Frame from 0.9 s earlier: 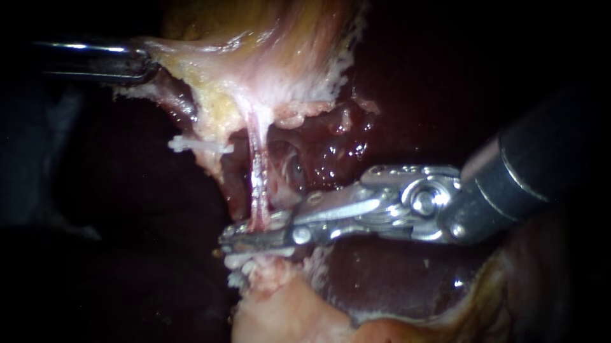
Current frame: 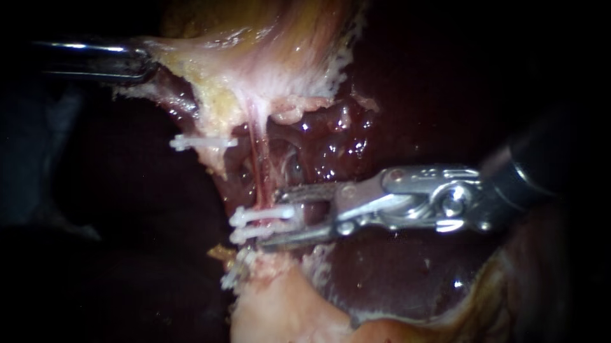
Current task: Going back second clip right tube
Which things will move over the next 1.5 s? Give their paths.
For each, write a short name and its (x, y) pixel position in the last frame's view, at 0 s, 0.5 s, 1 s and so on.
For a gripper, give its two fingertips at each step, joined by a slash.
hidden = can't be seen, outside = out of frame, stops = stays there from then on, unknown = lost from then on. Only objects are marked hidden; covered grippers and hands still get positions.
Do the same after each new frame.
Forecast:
white surgical clip: (263, 214) (262, 214) (265, 215) (276, 215)
yellowish gallbladder: (251, 51) (251, 51) (256, 53) (273, 57)
left gripper: (164, 59)/(160, 75) (164, 59)/(160, 75) (170, 62)/(166, 78) (195, 74)/(190, 91)
right gripper: (278, 195)/(260, 246) (341, 175)/(333, 232) (368, 166)/(365, 226) (368, 166)/(366, 226)

